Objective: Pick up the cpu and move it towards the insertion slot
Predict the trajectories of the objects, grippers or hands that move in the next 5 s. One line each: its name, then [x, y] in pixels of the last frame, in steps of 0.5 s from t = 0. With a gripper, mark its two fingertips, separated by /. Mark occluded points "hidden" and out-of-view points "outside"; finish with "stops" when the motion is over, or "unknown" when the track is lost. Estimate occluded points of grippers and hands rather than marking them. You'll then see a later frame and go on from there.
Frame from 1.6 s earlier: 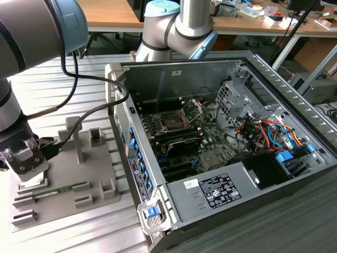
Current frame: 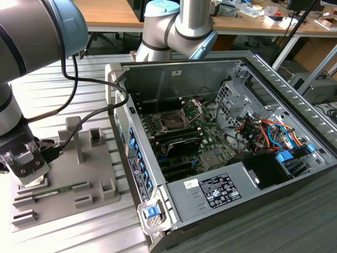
gripper: [34, 177]/[34, 177] [34, 178]/[34, 178] [35, 178]/[34, 178] [40, 177]/[29, 179] [49, 174]/[19, 181] [49, 174]/[20, 181] [50, 174]/[20, 182] [50, 175]/[21, 183] stops

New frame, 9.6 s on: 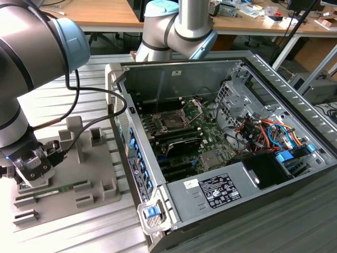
gripper: [48, 175]/[26, 182] [48, 175]/[26, 182] [48, 175]/[26, 181] [48, 174]/[25, 181] [47, 174]/[25, 180] [47, 173]/[24, 180] [47, 172]/[24, 179] [46, 171]/[23, 178] stops

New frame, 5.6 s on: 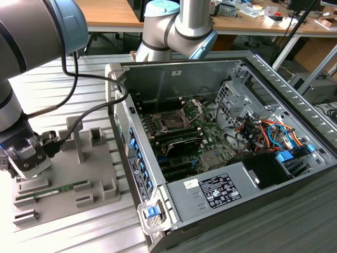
square silver CPU: [28, 171] [28, 171] [28, 170] [27, 169] [27, 168] [26, 168] [25, 167] [25, 166] [24, 165] stops
gripper: [45, 169]/[21, 175] [45, 168]/[21, 175] [44, 167]/[20, 174] [44, 167]/[20, 173] [43, 166]/[19, 173] [43, 165]/[18, 172] [43, 164]/[18, 171] [42, 163]/[17, 170] [41, 162]/[16, 168] stops

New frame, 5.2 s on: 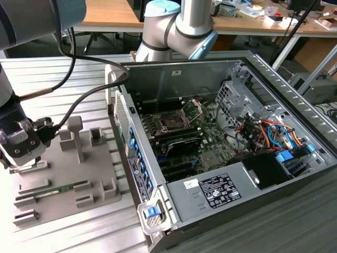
square silver CPU: [23, 162] [22, 162] [22, 162] [22, 161] [22, 161] [21, 160] [21, 159] [20, 159] stops

